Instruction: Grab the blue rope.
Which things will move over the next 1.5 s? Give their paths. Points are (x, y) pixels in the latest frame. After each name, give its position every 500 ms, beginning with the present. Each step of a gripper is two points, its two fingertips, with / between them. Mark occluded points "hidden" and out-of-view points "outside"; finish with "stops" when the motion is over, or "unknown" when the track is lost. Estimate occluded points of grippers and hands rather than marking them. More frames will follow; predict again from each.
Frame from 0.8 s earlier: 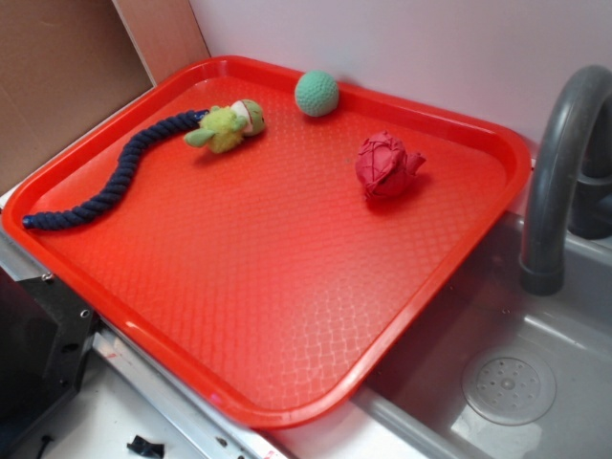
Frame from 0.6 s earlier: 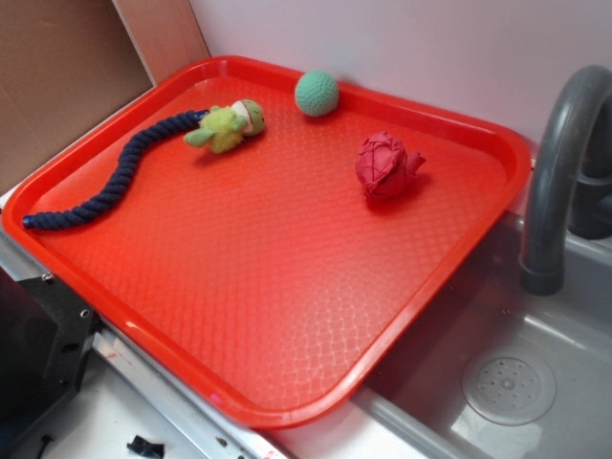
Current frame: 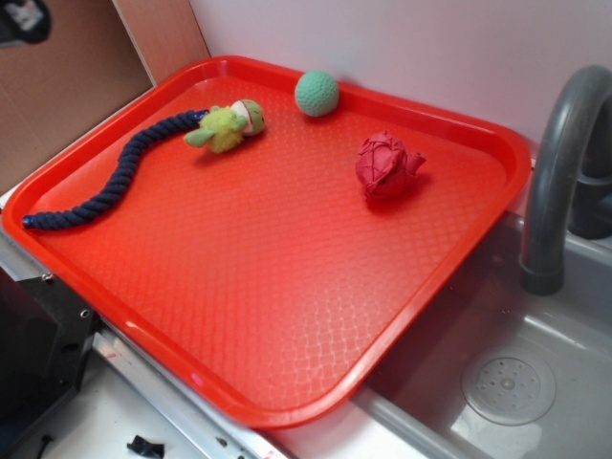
robot's right gripper: outside (15, 98)/(88, 83) (57, 147)/(122, 138) (98, 183)/(151, 175)

